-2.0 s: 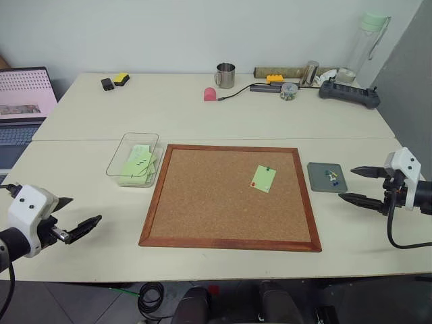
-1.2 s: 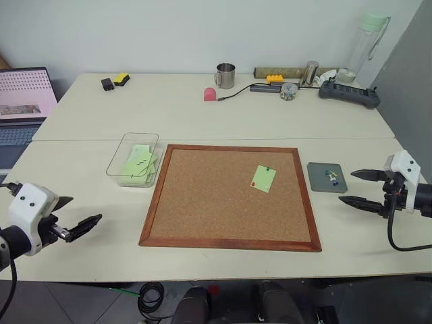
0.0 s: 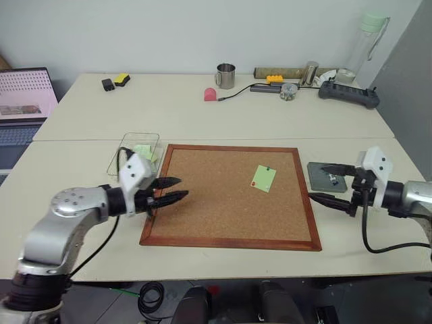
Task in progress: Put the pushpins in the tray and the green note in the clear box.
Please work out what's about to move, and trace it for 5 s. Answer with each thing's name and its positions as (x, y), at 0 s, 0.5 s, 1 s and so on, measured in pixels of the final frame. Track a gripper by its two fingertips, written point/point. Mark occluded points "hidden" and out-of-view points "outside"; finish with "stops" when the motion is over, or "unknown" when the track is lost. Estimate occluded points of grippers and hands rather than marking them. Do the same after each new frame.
green pushpin: (268, 169) (269, 168) (269, 168) (268, 168) (272, 162) (278, 155) hidden hidden hidden (327, 171) (327, 171)
left gripper: (188, 192)/(182, 180) (223, 191)/(220, 188) (231, 194)/(229, 192) stops
right gripper: (308, 194)/(320, 168) (273, 180)/(287, 157) (262, 174)/(274, 158) (263, 170)/(268, 163) (269, 163)/(271, 161) (276, 156)/(277, 154) (299, 161)/(305, 156) (311, 174)/(325, 162) (275, 190)/(282, 176) (265, 191)/(268, 183) (264, 186)/(265, 183)

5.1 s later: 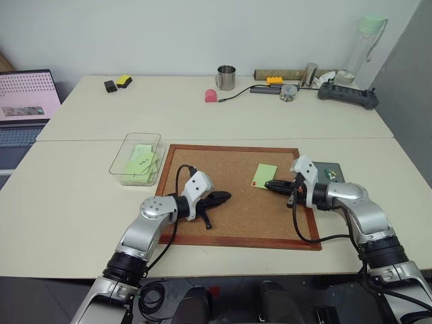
green paper note: (264, 176) (262, 176) (262, 176) (263, 176) (263, 176) (263, 177) (263, 175) (261, 163) (260, 159) (251, 163) (244, 165)
white pushpin: (267, 184) (272, 168) (317, 173) hidden hidden (331, 176) (331, 176) hidden hidden hidden hidden
left gripper: (232, 196)/(229, 194) (232, 196)/(229, 194) (232, 196)/(230, 194) (232, 196)/(230, 194) (232, 196)/(231, 194) (233, 196)/(232, 194) (233, 196)/(232, 194) (231, 191)/(229, 188) (229, 168)/(223, 164) (248, 161)/(240, 159) (251, 165)/(247, 164)
right gripper: (265, 185)/(265, 183) (269, 169)/(271, 167) (314, 173)/(316, 171) (300, 179)/(311, 167) (270, 185)/(280, 169) (248, 188)/(254, 176) (251, 181)/(252, 179) (249, 172)/(250, 170) (249, 177)/(250, 175) (244, 184)/(244, 181) (238, 188)/(238, 185)

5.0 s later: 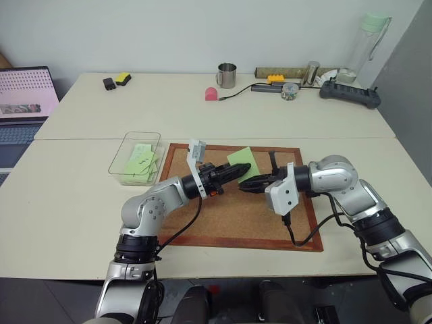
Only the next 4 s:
green paper note: (244, 165) (240, 164) (236, 162) (232, 161) (191, 150) (139, 136) (125, 144) (142, 160) (141, 161)
left gripper: (251, 165)/(247, 164) (246, 163)/(244, 162) (241, 161)/(239, 161) (237, 159)/(235, 159) (196, 148)/(194, 147) (144, 133)/(141, 133) (128, 131)/(120, 129) (133, 145)/(106, 136) (90, 186)/(64, 167)
right gripper: (238, 188)/(238, 185) (263, 185)/(264, 182) (294, 181)/(295, 178) (325, 177)/(327, 175) (303, 178)/(307, 162) (277, 177)/(280, 148) (267, 178)/(269, 144) (281, 179)/(285, 146) (335, 176)/(346, 151)

